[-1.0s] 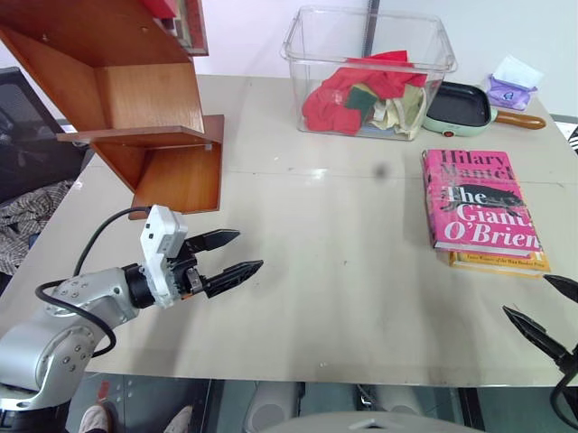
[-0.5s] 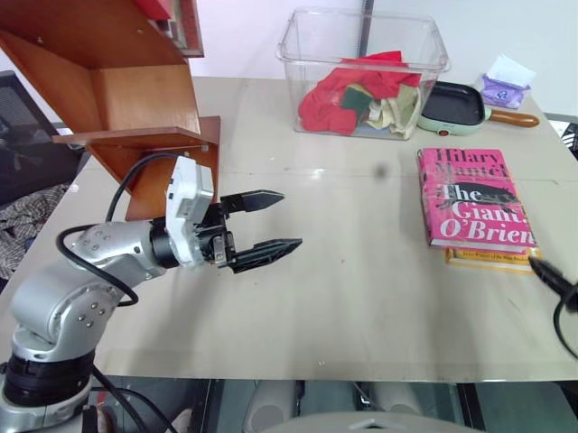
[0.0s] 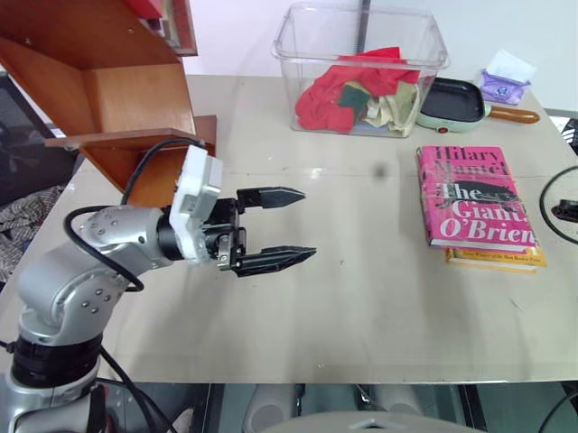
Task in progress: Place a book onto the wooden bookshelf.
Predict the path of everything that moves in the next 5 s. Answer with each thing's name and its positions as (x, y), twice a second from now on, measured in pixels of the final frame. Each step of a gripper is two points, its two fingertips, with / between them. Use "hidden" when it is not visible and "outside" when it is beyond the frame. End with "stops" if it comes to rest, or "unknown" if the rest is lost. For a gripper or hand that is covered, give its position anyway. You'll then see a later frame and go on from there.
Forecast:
pink book: (473, 198) (473, 198) (452, 192) (430, 190) (408, 188) (390, 187) (387, 186) (391, 188) (391, 188) (392, 187) (397, 185)
yellow book: (485, 215) (485, 215) (463, 209) (444, 208) (425, 207) (410, 207) (410, 207) (413, 208) stops
left gripper: (305, 196)/(317, 250) (300, 209)/(313, 263) (295, 212)/(311, 264) (283, 219)/(300, 268) (271, 226)/(289, 273) (259, 229)/(278, 273) (256, 223)/(277, 265) (265, 211)/(281, 243) (313, 201)/(306, 209) (365, 183)/(349, 204) (373, 193)/(366, 206)
right gripper: (551, 210)/(555, 206) (518, 204)/(522, 201) (496, 202)/(499, 199) (474, 193)/(476, 191) (451, 185)/(454, 182) (433, 178)/(435, 175) (439, 182)/(445, 176) (465, 207)/(480, 187) (470, 269)/(499, 217) (466, 276)/(507, 226) (468, 281)/(513, 233)

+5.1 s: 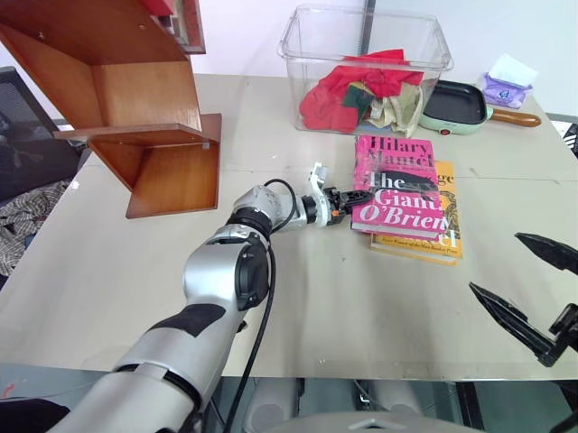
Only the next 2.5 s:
pink book: (398, 185) (375, 125) (304, 109) (194, 97) (149, 105) (143, 112)
left gripper: (375, 195)/(369, 207) (345, 153)/(341, 160) (266, 138)/(263, 125) (163, 108)/(163, 88) (119, 115)/(117, 96) (97, 139)/(83, 100)
right gripper: (469, 282)/(514, 235) (454, 272)/(497, 223) (453, 241)/(489, 187) (458, 207)/(490, 143) (459, 209)/(485, 143) (462, 209)/(486, 142)

